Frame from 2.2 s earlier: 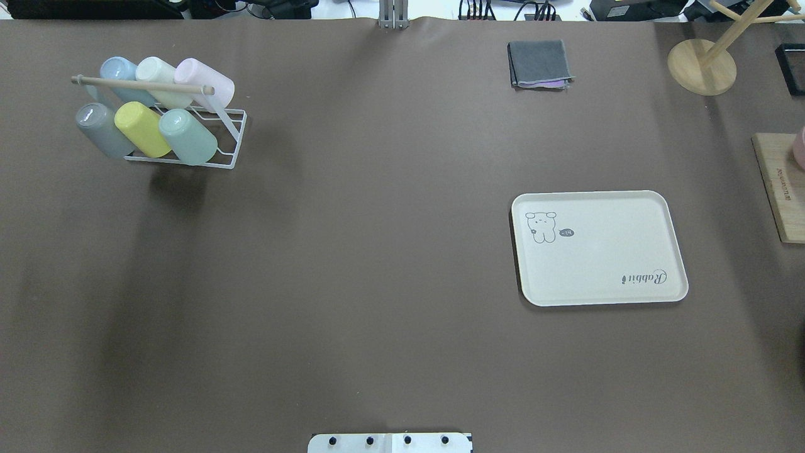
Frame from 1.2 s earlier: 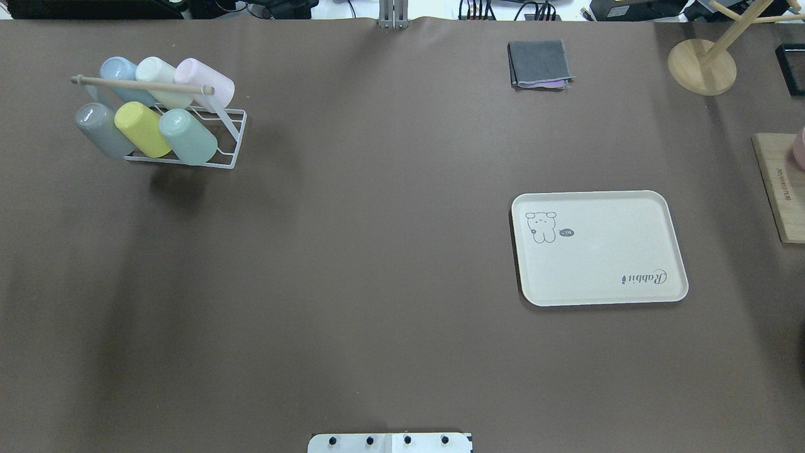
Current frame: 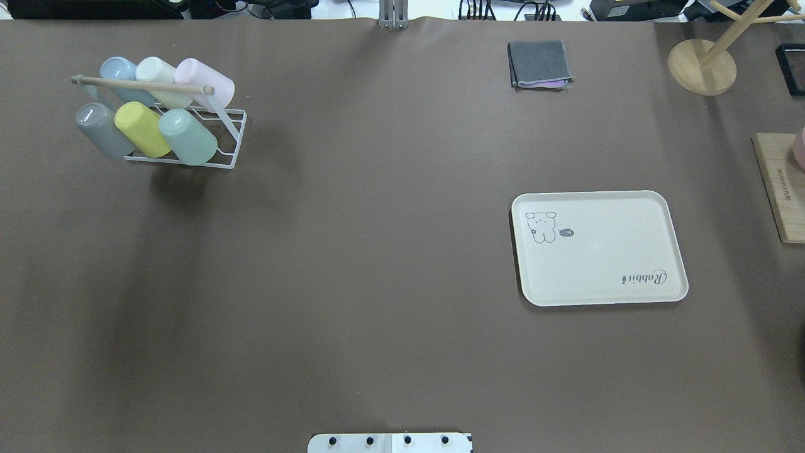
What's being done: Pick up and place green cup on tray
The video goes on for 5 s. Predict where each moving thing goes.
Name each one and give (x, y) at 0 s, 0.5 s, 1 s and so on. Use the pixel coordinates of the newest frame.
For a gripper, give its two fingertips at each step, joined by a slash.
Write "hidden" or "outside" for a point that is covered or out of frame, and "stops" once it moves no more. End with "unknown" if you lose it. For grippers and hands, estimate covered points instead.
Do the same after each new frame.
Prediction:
robot's left gripper: outside outside outside outside outside/(25, 124) (88, 178)/(148, 190) (131, 168)/(165, 219) (137, 108)/(125, 165) (171, 95)/(137, 137) (181, 104)/(141, 138) (202, 138)/(157, 164)
robot's right gripper: outside outside outside outside outside outside (737, 157)/(780, 165) (681, 187)/(719, 196) (654, 212)/(691, 219) (653, 224)/(687, 228) (668, 238)/(696, 238)

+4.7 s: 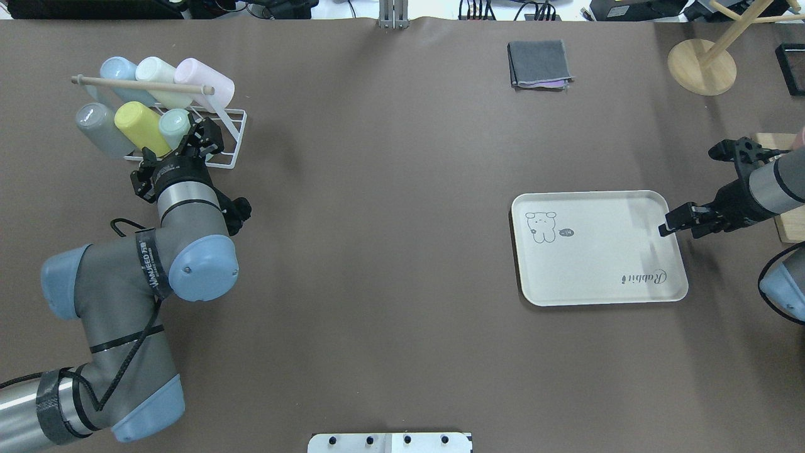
green cup: (187, 136) (187, 136) (187, 136) (187, 136) (187, 136) (187, 135) (186, 133) (182, 127) (178, 120) (178, 113) (202, 102)
white rabbit tray: (599, 248) (599, 248) (598, 248) (597, 248) (596, 248) (596, 248) (591, 246) (565, 233) (539, 220) (510, 210) (468, 222)
robot's left gripper: (192, 118)/(150, 149) (203, 145)/(157, 168) (206, 149)/(159, 169) (208, 146)/(161, 165) (211, 134)/(164, 153) (206, 127)/(161, 147) (204, 122)/(159, 140) (205, 118)/(161, 133) (200, 113)/(165, 124) (191, 97)/(155, 109) (183, 76)/(143, 89)
robot's right gripper: (661, 232)/(692, 233) (663, 235)/(687, 236) (650, 221)/(671, 223) (659, 226)/(680, 228) (662, 229)/(682, 231) (659, 230)/(678, 232) (659, 232)/(675, 233) (664, 233)/(666, 234) (650, 223)/(651, 223) (581, 199)/(582, 199) (504, 194)/(506, 194)

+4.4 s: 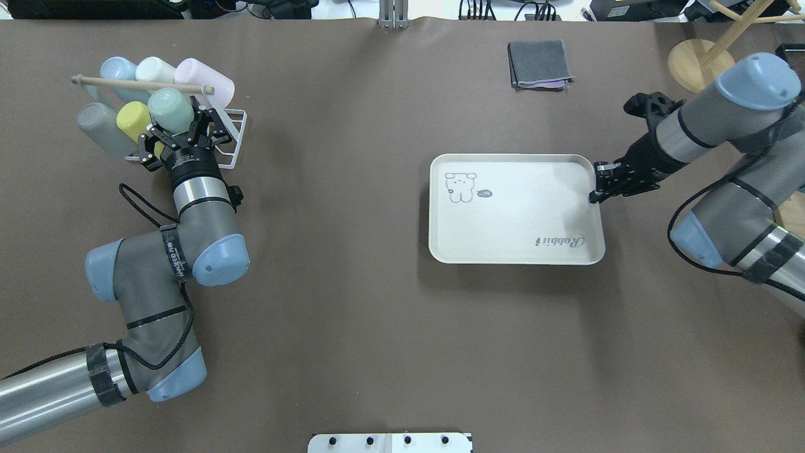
green cup: (175, 115) (198, 104) (222, 93) (245, 82) (296, 107) (348, 133) (381, 159) (389, 185) (395, 203) (398, 210) (398, 215)
white rabbit tray: (516, 209) (474, 220) (432, 231) (390, 242) (391, 246) (395, 249) stops
robot's left gripper: (192, 100)/(156, 112) (184, 80)/(144, 92) (190, 55)/(151, 72) (255, 56)/(234, 83) (296, 87)/(294, 123) (341, 116)/(355, 152) (380, 146)/(401, 179) (392, 178)/(412, 208) (395, 194)/(414, 222) (397, 201)/(416, 228) (395, 207)/(414, 234)
robot's right gripper: (593, 200)/(595, 200) (512, 194)/(514, 194) (469, 197)/(471, 197) (467, 224)/(469, 224) (471, 233)/(473, 233) (474, 234)/(476, 234) (474, 233)/(479, 233) (465, 229)/(502, 230) (486, 222)/(530, 219) (559, 189)/(605, 181) (661, 174)/(712, 168)

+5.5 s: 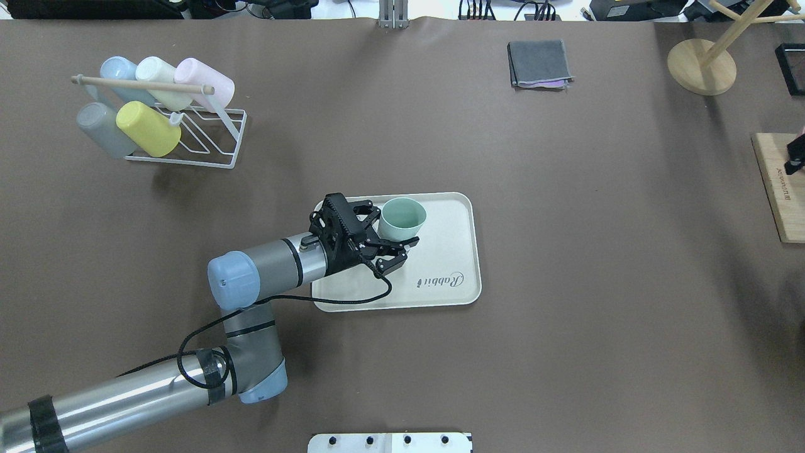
robot's left gripper: (399, 212)/(417, 240) (401, 212)/(419, 240) (402, 210)/(421, 238) (402, 206)/(423, 238) (401, 200)/(426, 240) (434, 180)/(467, 221) (449, 128)/(492, 166) (292, 18)/(340, 54) outside/(163, 22) outside/(50, 63) outside
robot's right gripper: (787, 171)/outside outside outside stops

